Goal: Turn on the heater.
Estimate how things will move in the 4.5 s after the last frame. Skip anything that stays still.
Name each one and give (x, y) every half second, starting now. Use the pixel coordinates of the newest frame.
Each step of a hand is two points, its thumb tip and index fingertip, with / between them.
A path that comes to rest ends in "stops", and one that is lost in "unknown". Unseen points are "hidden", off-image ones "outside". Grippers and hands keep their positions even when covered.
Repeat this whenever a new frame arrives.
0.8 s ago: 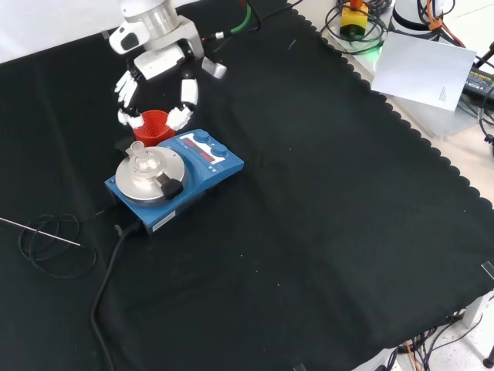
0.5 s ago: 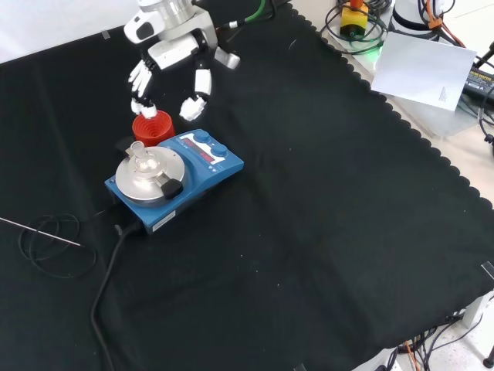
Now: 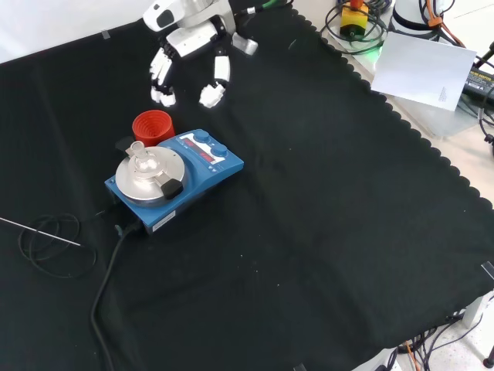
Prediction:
white five-fingered robot hand: (205, 104)/(170, 103) (228, 102)/(184, 106) (245, 102)/(198, 112) (247, 104)/(206, 120) (246, 107)/(212, 128) (248, 111)/(214, 135) (249, 115)/(216, 140) (249, 118)/(218, 145) stops

